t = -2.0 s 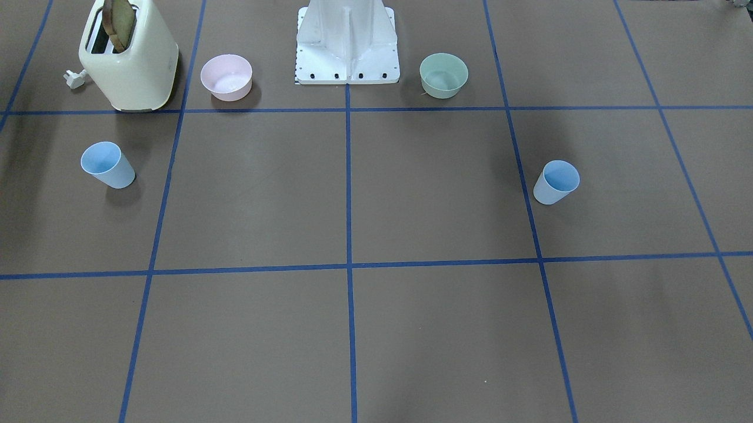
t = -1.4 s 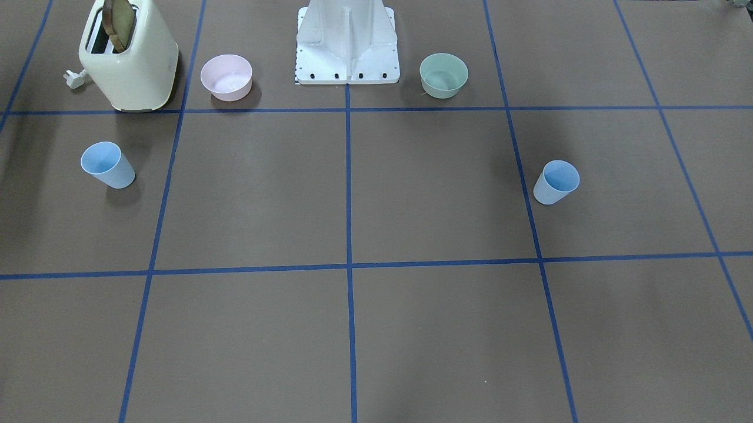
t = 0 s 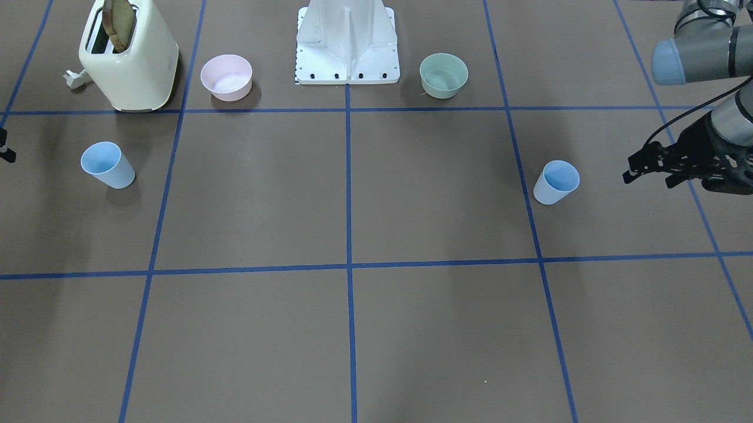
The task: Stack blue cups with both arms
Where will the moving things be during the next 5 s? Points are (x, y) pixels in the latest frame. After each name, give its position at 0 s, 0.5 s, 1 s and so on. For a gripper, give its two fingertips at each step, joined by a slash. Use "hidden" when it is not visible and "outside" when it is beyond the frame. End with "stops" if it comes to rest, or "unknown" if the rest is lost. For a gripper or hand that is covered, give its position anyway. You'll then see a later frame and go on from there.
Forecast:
light blue cup: (555, 182) (555, 182) (555, 182) (553, 181) (549, 177) (539, 176) (509, 186) (461, 193) (421, 194) (400, 195) (380, 196)
robot's left gripper: (666, 185)/(626, 180) (630, 179)/(593, 174) (610, 176)/(575, 170) (590, 174)/(560, 169) (576, 173)/(560, 170) (560, 174)/(559, 174) (529, 185)/(529, 185) (478, 188)/(477, 188) (433, 192)/(432, 192) (406, 192)/(405, 192) (399, 191)/(398, 191)
robot's right gripper: (13, 161)/outside (43, 154)/outside (74, 149)/(31, 161) (79, 149)/(36, 161) (85, 150)/(45, 162) (89, 159)/(53, 169) (92, 161)/(56, 171) (95, 163)/(60, 173) (98, 162)/(65, 171) (100, 163)/(82, 168) (97, 165)/(90, 167)

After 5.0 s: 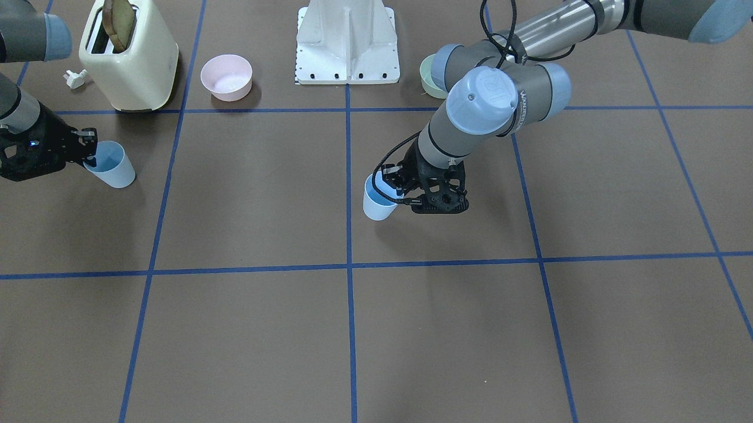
light blue cup: (381, 196) (367, 199) (353, 201) stops
light blue cup: (108, 165) (110, 165) (112, 166) (130, 166) (153, 167) (196, 165) (253, 165) (294, 174) (332, 182) (340, 181) (345, 180)
robot's left gripper: (400, 191)/(399, 191) (389, 194)/(388, 194) (372, 195)/(371, 195) (367, 197)/(363, 197) (378, 199)/(352, 196) (438, 207)/(396, 200) (510, 209)/(466, 198) (562, 216)/(519, 203) (590, 221)/(547, 207) stops
robot's right gripper: (98, 165)/(90, 167) (96, 167)/(95, 168) (96, 167)/(94, 167) (104, 173)/(102, 174) (123, 173)/(121, 174) (174, 167)/(171, 167) (241, 170)/(239, 170) (285, 183)/(283, 184) (314, 187)/(312, 187) (325, 184)/(323, 185) (327, 183)/(325, 183)

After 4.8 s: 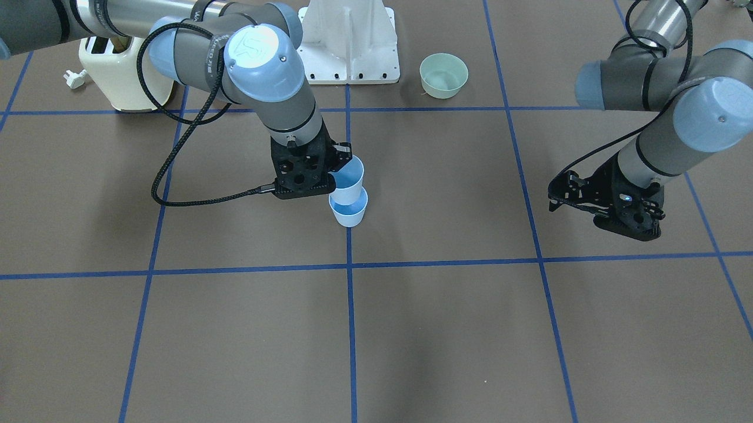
light blue cup: (345, 180) (346, 181) (346, 181) (347, 193) (348, 200) stops
robot's left gripper: (595, 221)/(552, 207) (595, 221)/(551, 207) (595, 221)/(551, 207) (595, 221)/(551, 207) (600, 221)/(556, 207) (624, 224)/(578, 209) (699, 225)/(647, 208) outside outside outside outside
robot's right gripper: (327, 183)/(325, 183) (328, 184)/(326, 184) (328, 184)/(327, 185) (333, 184)/(321, 186) (339, 188)/(297, 194) (261, 225)/(210, 231) (134, 254)/(76, 261) (25, 261)/outside outside outside outside

